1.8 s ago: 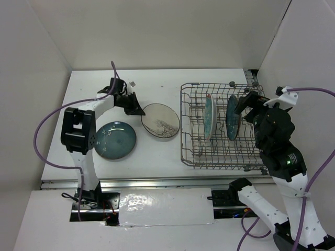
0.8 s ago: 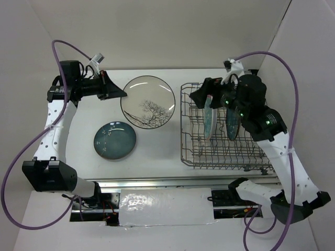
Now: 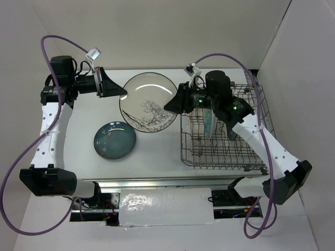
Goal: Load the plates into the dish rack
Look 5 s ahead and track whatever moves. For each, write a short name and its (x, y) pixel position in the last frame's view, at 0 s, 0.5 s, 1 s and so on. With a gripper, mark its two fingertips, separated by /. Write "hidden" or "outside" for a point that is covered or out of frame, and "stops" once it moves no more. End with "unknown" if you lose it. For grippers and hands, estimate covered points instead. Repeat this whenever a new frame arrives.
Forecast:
cream plate with tree pattern: (149, 102) (157, 99) (216, 69) (240, 71) (234, 82) (230, 94) (226, 104) (224, 110) (224, 113) (224, 116) (225, 117)
robot's left gripper: (127, 91)/(127, 91) (126, 91)/(127, 92) (115, 91)/(120, 87) (114, 91)/(120, 87) (115, 94)/(121, 90) (115, 95)/(121, 91) stops
robot's right gripper: (165, 107)/(168, 105) (171, 106)/(171, 105) (227, 82)/(228, 82) (253, 84)/(253, 84) (241, 93)/(242, 93) (235, 103)/(236, 103) (232, 111)/(233, 111) (231, 118)/(232, 119) (230, 122)/(231, 122) (228, 123)/(230, 123) (227, 120)/(234, 121)

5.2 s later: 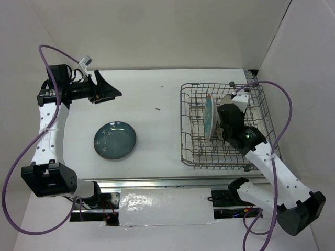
dark teal plate with white blossoms: (115, 140) (115, 140) (115, 140) (115, 140) (115, 140) (116, 140) (119, 133) (120, 127) (120, 114) (125, 98) (129, 97)
robot's left gripper: (115, 97)/(121, 93) (115, 97)/(121, 93) (106, 113)/(116, 105) (96, 148)/(106, 134) (100, 158)/(106, 142) (108, 157)/(112, 142) (114, 150)/(115, 142) (111, 141)/(112, 140) (108, 124)/(108, 123) (109, 108)/(109, 108) (111, 107)/(111, 107)
robot's right gripper: (227, 118)/(235, 119) (227, 112)/(235, 114) (228, 106)/(239, 108) (218, 106)/(230, 108) (217, 108)/(229, 109) (217, 108)/(229, 109) (215, 108)/(228, 109) (213, 108)/(226, 109) (187, 96)/(201, 93) (152, 109)/(169, 101) (146, 102)/(160, 98)

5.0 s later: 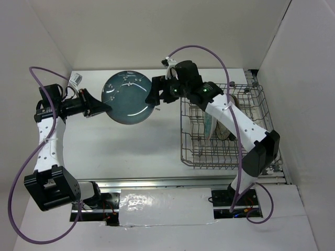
dark teal plate with white blossoms: (129, 97) (134, 97) (176, 90) (192, 101) (196, 108) (199, 115) stops
robot's left gripper: (111, 107)/(111, 107) (113, 107)/(114, 106) (104, 108)/(111, 100) (101, 107)/(109, 99) (102, 107)/(110, 99) (102, 108)/(110, 99) (102, 108)/(110, 100) (101, 107)/(109, 100) (99, 106)/(108, 99) stops
robot's right gripper: (146, 101)/(158, 98) (148, 99)/(149, 99) (194, 97)/(195, 97) (204, 108)/(205, 108) (205, 113)/(207, 113) (207, 119)/(208, 119) (204, 123)/(205, 123) (202, 119)/(209, 120) (193, 107)/(210, 108) (222, 72)/(244, 82) (247, 81)/(268, 95)

